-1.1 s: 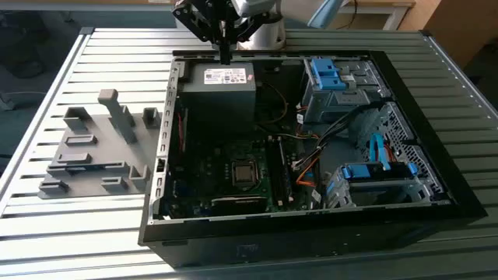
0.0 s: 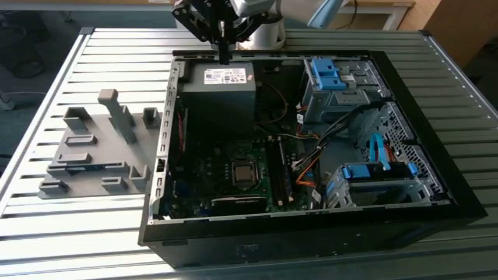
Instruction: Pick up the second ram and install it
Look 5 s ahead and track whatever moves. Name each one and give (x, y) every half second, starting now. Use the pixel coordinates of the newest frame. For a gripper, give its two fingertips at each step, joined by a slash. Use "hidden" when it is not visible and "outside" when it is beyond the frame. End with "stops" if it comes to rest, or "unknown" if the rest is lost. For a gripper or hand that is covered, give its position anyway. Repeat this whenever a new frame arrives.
gripper: (226, 74)/(225, 74) (224, 74)/(224, 74) (223, 74)/(223, 74) (222, 74)/(222, 74) (222, 74)/(221, 74) (221, 74)/(220, 74) (219, 75)/(219, 74) (217, 75)/(217, 75) stops

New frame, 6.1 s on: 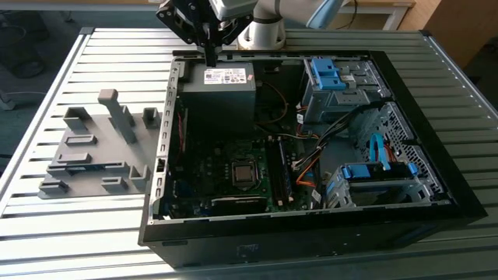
gripper: (213, 76)/(213, 76) (213, 76)/(212, 76) (212, 76)/(212, 76) (211, 76)/(211, 76) (211, 76)/(210, 76) (210, 76)/(210, 76) (209, 76)/(209, 76) (208, 76)/(208, 76) (208, 77)/(207, 77) (206, 77)/(205, 77) (203, 77)/(203, 77)

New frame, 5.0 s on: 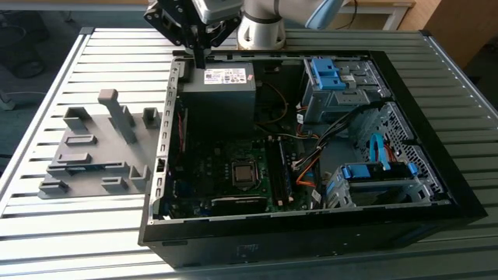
gripper: (203, 77)/(203, 77) (203, 77)/(202, 77) (202, 77)/(201, 77) (201, 78)/(201, 77) (200, 78)/(200, 78) (199, 78)/(199, 78) (198, 78)/(198, 78) (196, 78)/(196, 78) (194, 78)/(194, 78) stops

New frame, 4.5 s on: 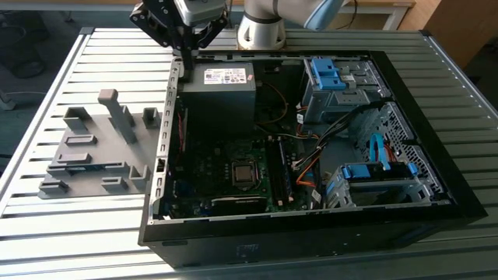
gripper: (192, 78)/(192, 78) (190, 78)/(190, 78) (188, 78)/(188, 78) (186, 79)/(186, 79) (184, 79)/(184, 79) (182, 79)/(182, 79) (180, 79)/(180, 79) (179, 79)/(178, 79) stops

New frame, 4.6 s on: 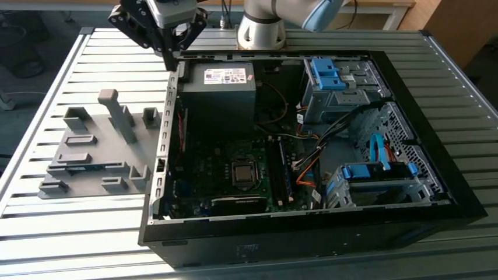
gripper: (176, 79)/(175, 79) (175, 79)/(174, 79) (173, 80)/(173, 80) (172, 80)/(172, 80) (171, 80)/(171, 80) (170, 80)/(169, 80) (168, 80)/(168, 80) (167, 80)/(167, 80) (166, 80)/(166, 80) stops

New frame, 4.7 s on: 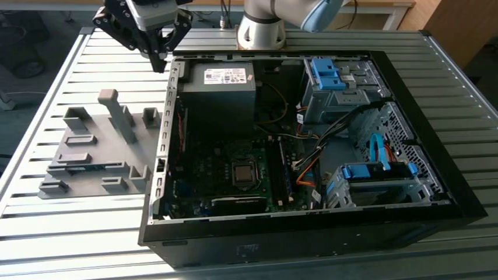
gripper: (164, 81)/(164, 81) (163, 81)/(162, 81) (161, 81)/(161, 81) (160, 81)/(159, 81) (158, 81)/(158, 81) (157, 81)/(157, 81) (155, 81)/(155, 81) (154, 81)/(154, 81) (152, 82)/(152, 82) (149, 82)/(148, 82) (145, 82)/(144, 82)

